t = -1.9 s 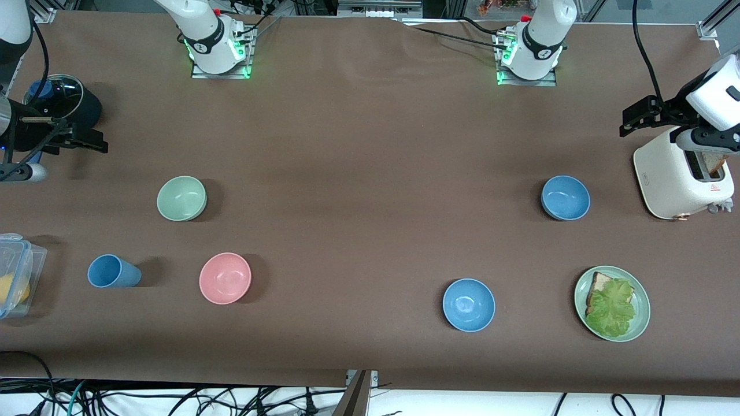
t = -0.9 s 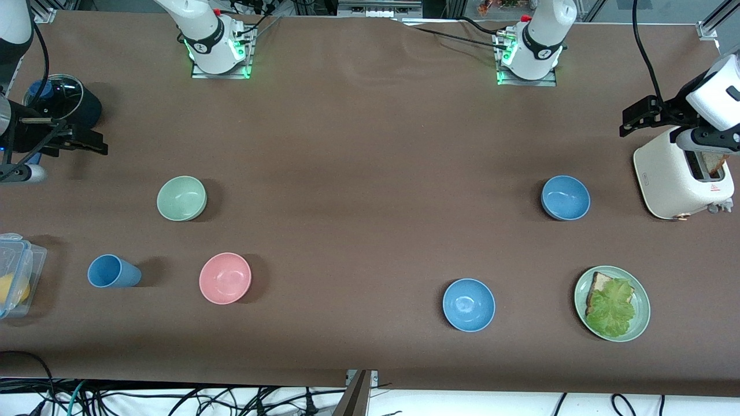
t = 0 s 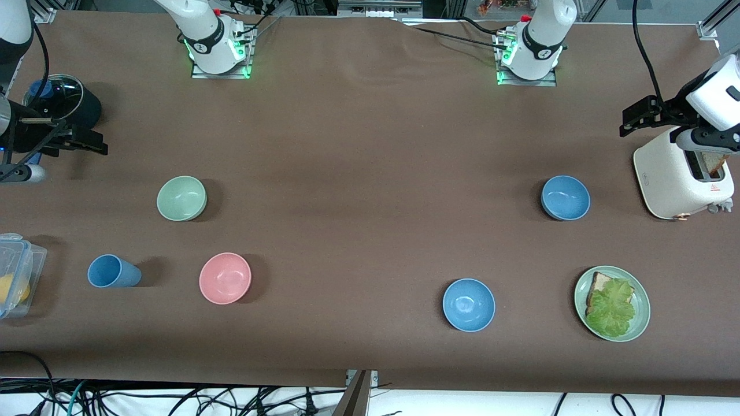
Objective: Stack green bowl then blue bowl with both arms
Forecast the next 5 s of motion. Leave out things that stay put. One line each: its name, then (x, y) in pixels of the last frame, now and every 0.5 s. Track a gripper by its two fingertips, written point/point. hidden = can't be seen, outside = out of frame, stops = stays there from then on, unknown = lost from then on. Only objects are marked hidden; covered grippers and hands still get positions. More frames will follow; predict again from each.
green bowl: (182, 198) (182, 198) (182, 198) (182, 198) (182, 198) (182, 198) (182, 198) (182, 198) (181, 198) (182, 198) (202, 203)
robot's left gripper: (622, 132)/(668, 137) (621, 132)/(668, 137) (621, 132)/(668, 137) (621, 132)/(668, 137) (621, 130)/(667, 135) (629, 133)/(675, 137) (638, 139)/(682, 140) (615, 154)/(654, 154) (617, 166)/(653, 164) (591, 184)/(623, 181) (580, 200)/(610, 197)
robot's right gripper: (60, 152)/(104, 150) (59, 152)/(104, 151) (59, 152)/(104, 151) (56, 154)/(100, 153) (59, 165)/(100, 166) (91, 199)/(127, 200) (125, 206)/(154, 209) (143, 201)/(171, 203) (149, 197)/(174, 198) (162, 197)/(165, 197) (182, 202)/(183, 202)

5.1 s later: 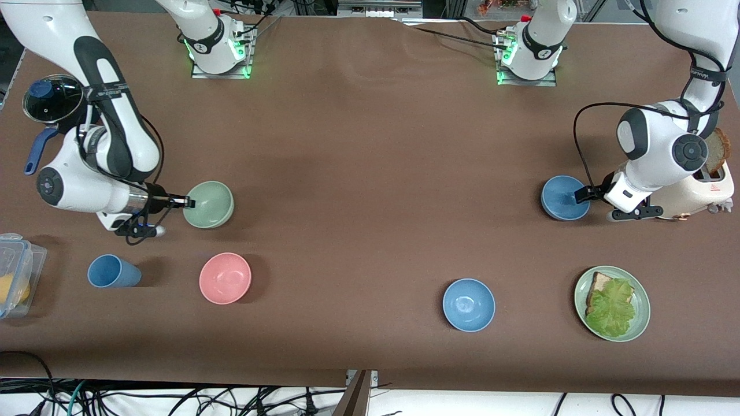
green bowl: (208, 205) (267, 205) (326, 205) (355, 199) (369, 196) stops
blue bowl: (565, 198) (565, 198) (565, 198) (563, 197) (562, 193) (532, 188) (464, 185) (411, 186) (380, 187) (369, 189) (370, 193)
robot's left gripper: (578, 201)/(606, 198) (578, 200)/(594, 198) (577, 199)/(581, 198) (578, 198)/(581, 197) (581, 192)/(583, 192) (557, 193)/(559, 193) (481, 192)/(484, 192) (416, 189)/(418, 190) (390, 189)/(392, 190) (386, 193)/(389, 193) (385, 195)/(388, 195)
robot's right gripper: (192, 204)/(193, 204) (246, 203)/(248, 204) (305, 200)/(306, 201) (341, 195)/(343, 195) (349, 190)/(352, 191) (340, 194)/(363, 200) (269, 207)/(302, 208) (165, 206)/(200, 204) (93, 180)/(130, 184) (64, 182)/(105, 187) (22, 178)/(67, 181)

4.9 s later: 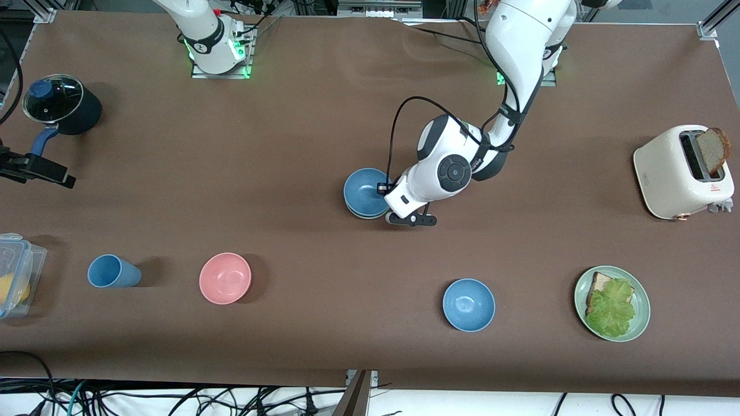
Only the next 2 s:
robot's left gripper: (386, 195)/(388, 195) (379, 197)/(397, 199) (389, 198)/(421, 200) (489, 199)/(520, 195) (577, 169)/(617, 163)
robot's right gripper: (28, 179)/(71, 183) (28, 171)/(76, 171) (29, 163)/(78, 163) stops

